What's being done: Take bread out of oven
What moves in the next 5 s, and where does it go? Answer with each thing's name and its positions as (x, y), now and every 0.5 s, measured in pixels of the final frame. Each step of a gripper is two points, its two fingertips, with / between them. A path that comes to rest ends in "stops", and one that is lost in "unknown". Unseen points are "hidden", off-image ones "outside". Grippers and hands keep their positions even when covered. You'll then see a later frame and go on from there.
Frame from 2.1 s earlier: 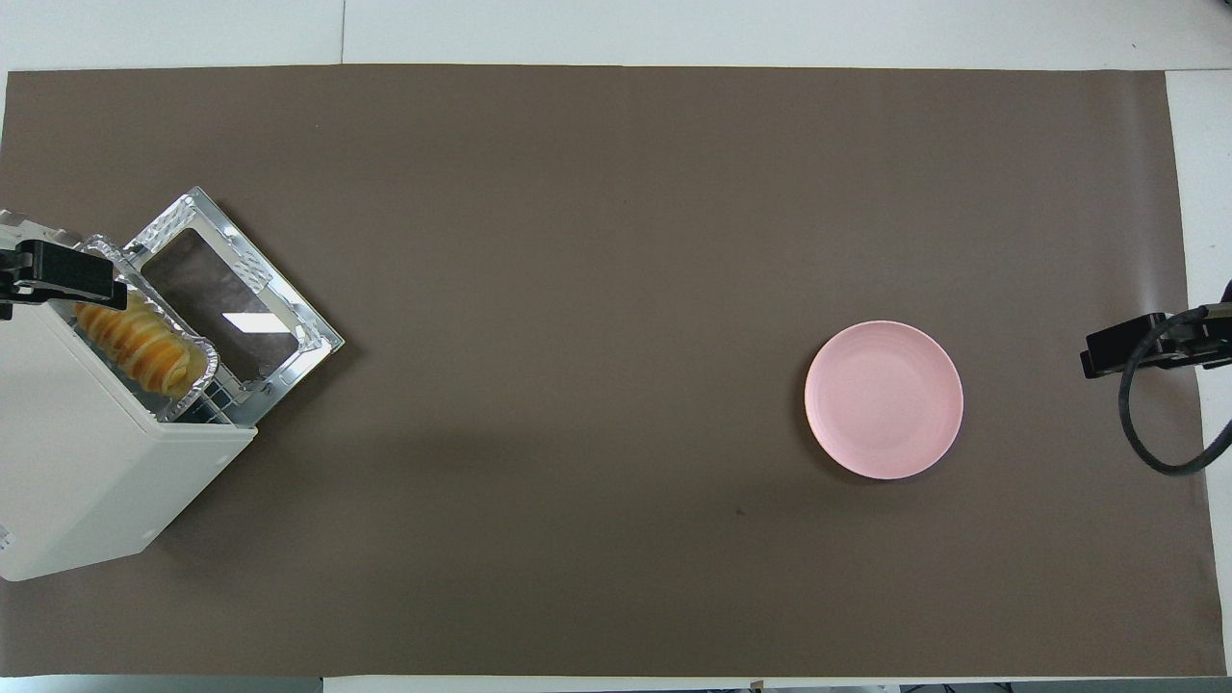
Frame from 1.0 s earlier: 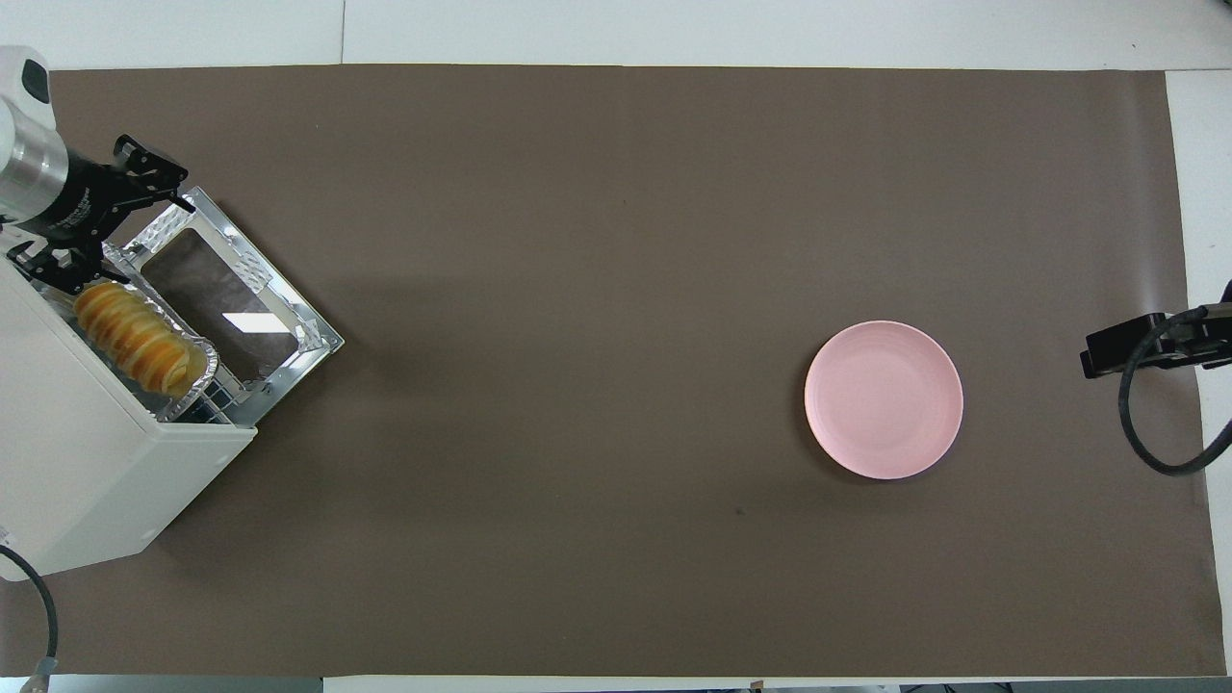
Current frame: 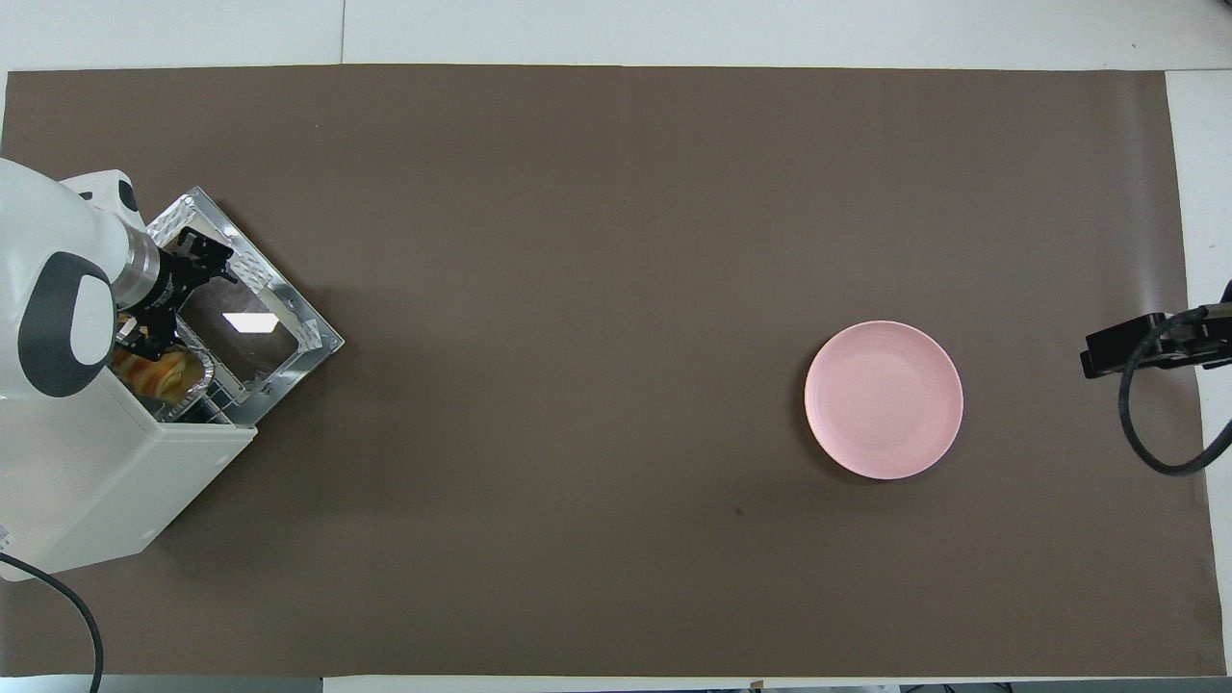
aluminium foil tray: (135, 333) (229, 310) (368, 277) (554, 273) (570, 293) (570, 293) (570, 293) (570, 293) (570, 293) (569, 293) (626, 272)
golden ridged bread: (139, 339) (235, 312) (376, 273) (562, 273) (578, 291) (578, 291) (578, 291) (578, 291) (578, 291) (577, 291) (633, 271)
robot's left gripper: (224, 275)/(183, 335) (225, 293)/(219, 300) (445, 259)/(444, 260) (601, 305)/(600, 305) (616, 318)/(611, 319) (592, 261)/(538, 271) (336, 202)/(247, 232) (135, 266)/(28, 305) (115, 320)/(4, 348) (121, 332)/(8, 356) (134, 355)/(25, 370)
robot's right gripper: (1204, 355)/(1092, 364) (1204, 355)/(1092, 364) (1204, 355)/(1092, 364) (1204, 355)/(1092, 364) (1205, 358)/(1093, 367) (1203, 365)/(1091, 373) (1011, 339)/(911, 339) (757, 318)/(681, 303) (675, 280)/(610, 262) (656, 276)/(606, 267) (638, 268)/(637, 268)

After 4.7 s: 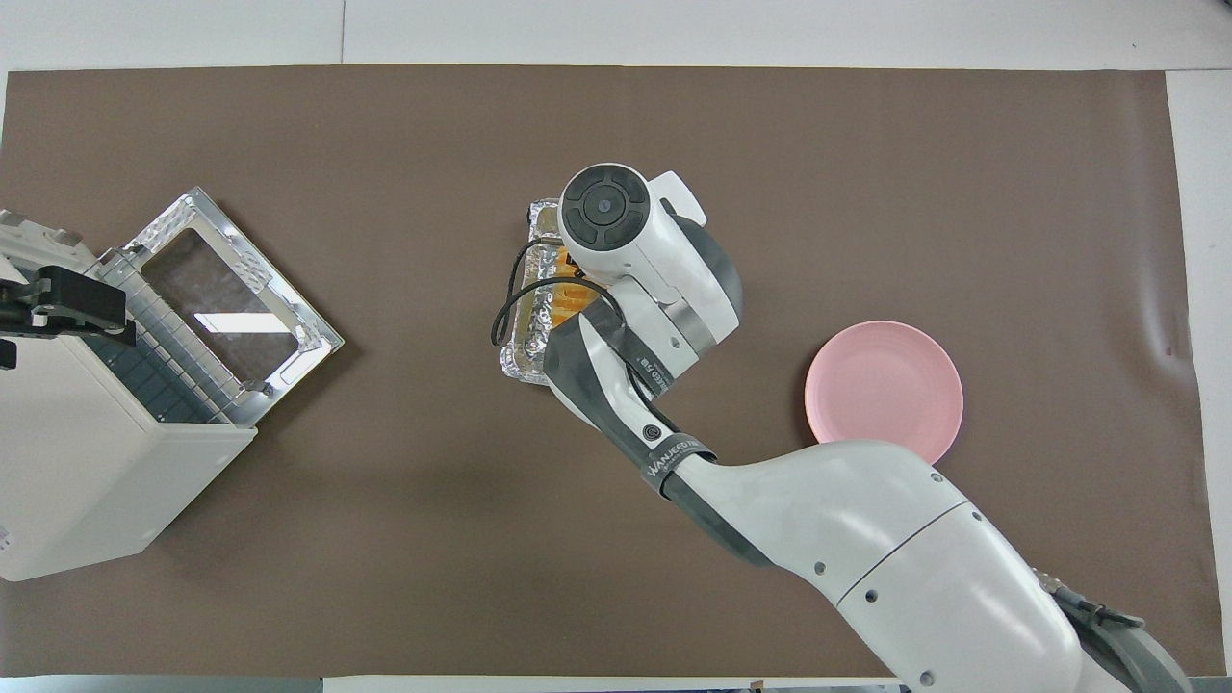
aluminium foil tray: (568, 293) (664, 259) (759, 229) (839, 212) (835, 204) (836, 204) (838, 207) (840, 213) stops
golden ridged bread: (576, 291) (670, 258) (764, 228) (840, 210) (835, 202) (836, 203) (837, 207) (848, 212) (895, 238) (878, 371) (869, 403)
robot's left gripper: (121, 333)/(8, 354) (133, 360)/(23, 373) stops
robot's right gripper: (647, 273)/(619, 268) (669, 261)/(668, 261) (820, 189)/(819, 189) (878, 168)/(876, 168) (894, 173)/(860, 179) (872, 180)/(813, 191) (857, 190)/(805, 200) (851, 206)/(837, 209) (890, 247)/(882, 249) (881, 364)/(873, 365) (871, 402)/(863, 403)

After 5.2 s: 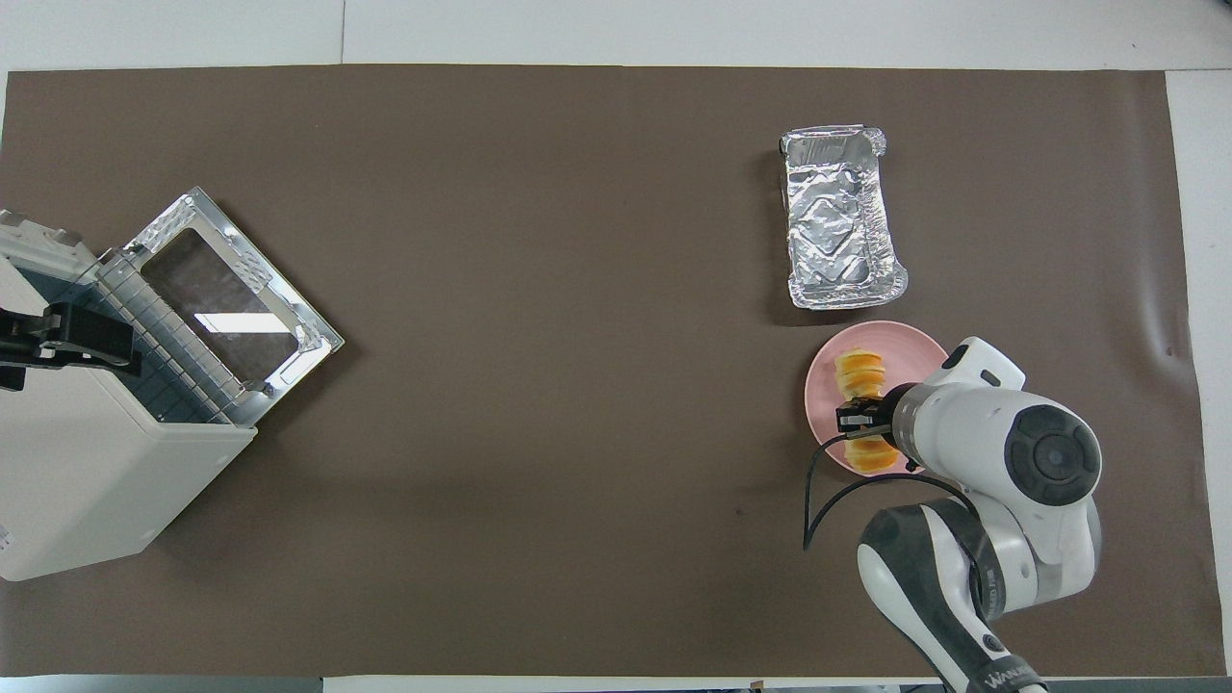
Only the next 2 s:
robot's right gripper: (874, 401)/(860, 403) (965, 363)/(888, 372) (1141, 351)/(1040, 362) (1202, 368)/(1096, 376) (1196, 334)/(1090, 343)

